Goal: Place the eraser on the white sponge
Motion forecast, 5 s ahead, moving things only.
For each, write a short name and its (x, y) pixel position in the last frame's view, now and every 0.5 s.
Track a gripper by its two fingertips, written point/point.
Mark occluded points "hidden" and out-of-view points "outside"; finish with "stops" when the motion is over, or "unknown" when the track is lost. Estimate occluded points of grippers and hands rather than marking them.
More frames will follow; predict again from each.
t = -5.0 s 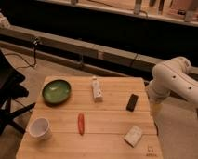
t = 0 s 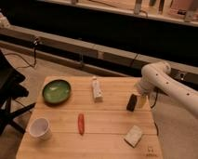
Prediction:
robot's right gripper: (139, 107)/(136, 89) (138, 107)/(135, 89) (138, 107)/(135, 89) (138, 107)/(135, 90) (138, 107)/(135, 90) (138, 107)/(135, 90) (137, 111)/(132, 94) (136, 115)/(128, 99) (133, 113)/(128, 103) (131, 108)/(130, 106) (132, 108)/(131, 106)

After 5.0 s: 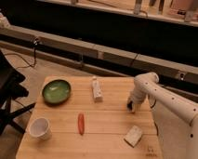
black eraser: (132, 102) (132, 104) (132, 105) (132, 107) (132, 109) (133, 110) (133, 112) (133, 113) (133, 115) (133, 116) (133, 118)
robot's right gripper: (132, 108)/(131, 106) (132, 109)/(131, 107) (132, 110)/(131, 108) (132, 111)/(131, 109) (132, 113)/(131, 111) (132, 114)/(131, 112) (132, 116)/(131, 114) (132, 118)/(131, 116) (132, 121)/(131, 119) (132, 123)/(131, 121) (133, 124)/(131, 122)

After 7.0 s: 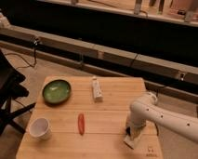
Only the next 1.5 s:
white sponge: (133, 139) (133, 140) (133, 142) (132, 143)
robot's right gripper: (131, 135)/(129, 132) (135, 147)/(126, 127) (135, 146)/(125, 123) (137, 137)/(128, 115)

